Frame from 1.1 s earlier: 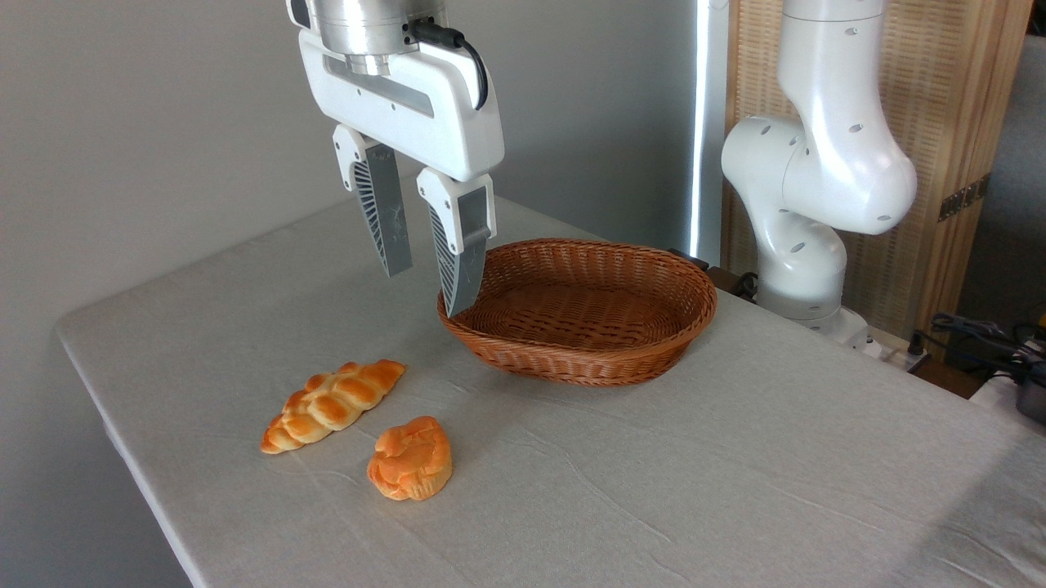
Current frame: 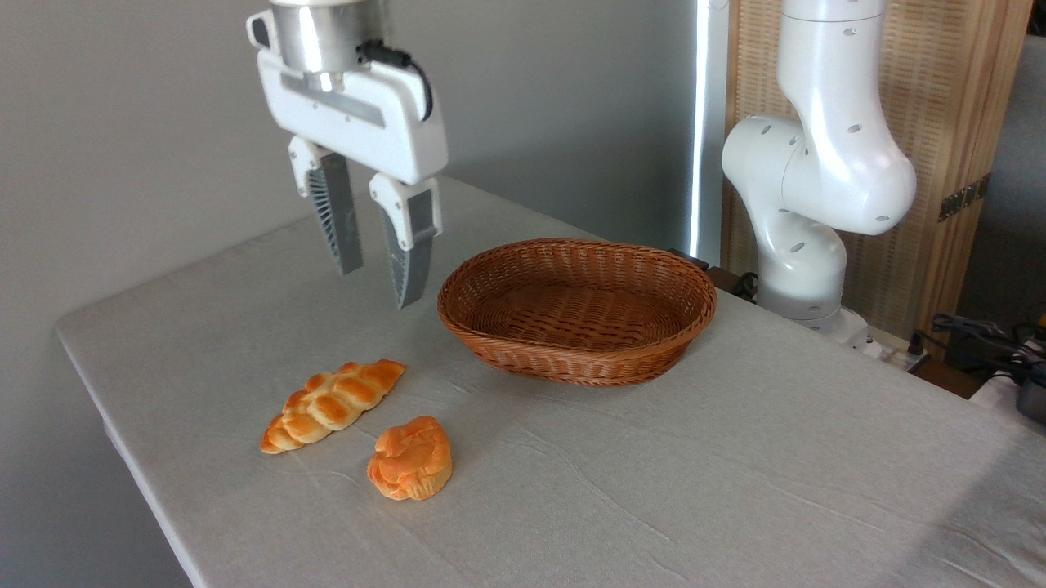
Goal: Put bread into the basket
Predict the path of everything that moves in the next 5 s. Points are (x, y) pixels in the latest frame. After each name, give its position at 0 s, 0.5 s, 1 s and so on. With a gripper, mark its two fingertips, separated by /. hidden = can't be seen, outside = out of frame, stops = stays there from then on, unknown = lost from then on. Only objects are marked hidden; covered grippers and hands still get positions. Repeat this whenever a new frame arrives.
long braided bread: (333, 405) (333, 405) (333, 405) (333, 405) (333, 405) (351, 381) (434, 283) (514, 270) (538, 293) (548, 318) (552, 328)
robot gripper: (351, 269)/(409, 305) (328, 318)/(382, 355) (304, 367)/(356, 405) (314, 376)/(356, 408) (324, 384)/(356, 410) (343, 358)/(370, 375) (428, 260)/(449, 273) (508, 255)/(525, 264) (492, 249)/(517, 265) (454, 236)/(490, 263) (418, 232)/(467, 264)

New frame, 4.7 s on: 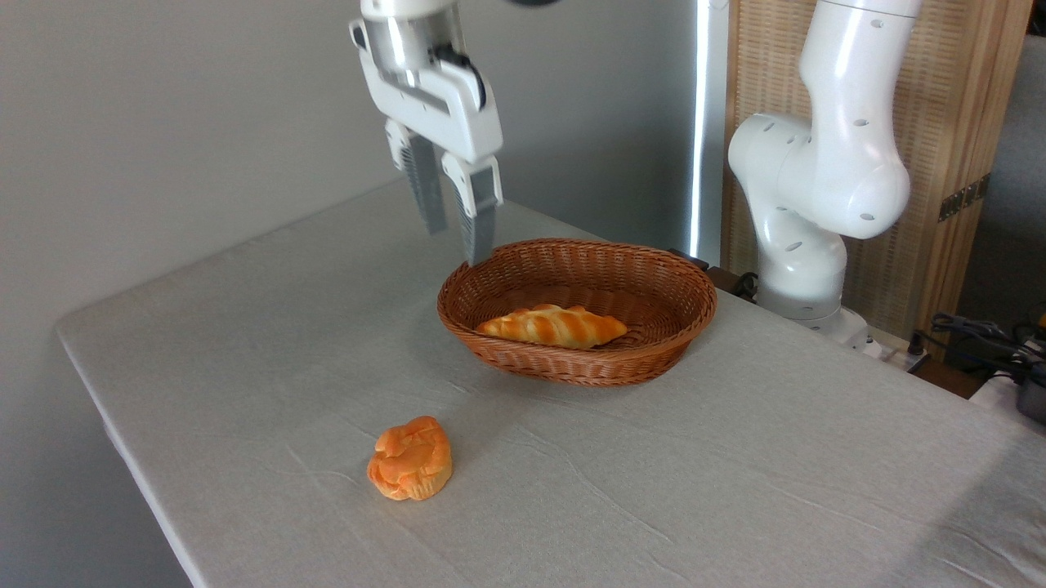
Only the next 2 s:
robot gripper: (438, 230)/(479, 261) (405, 233)/(459, 266) (380, 237)/(443, 272) (382, 246)/(444, 281) (386, 245)/(448, 281)

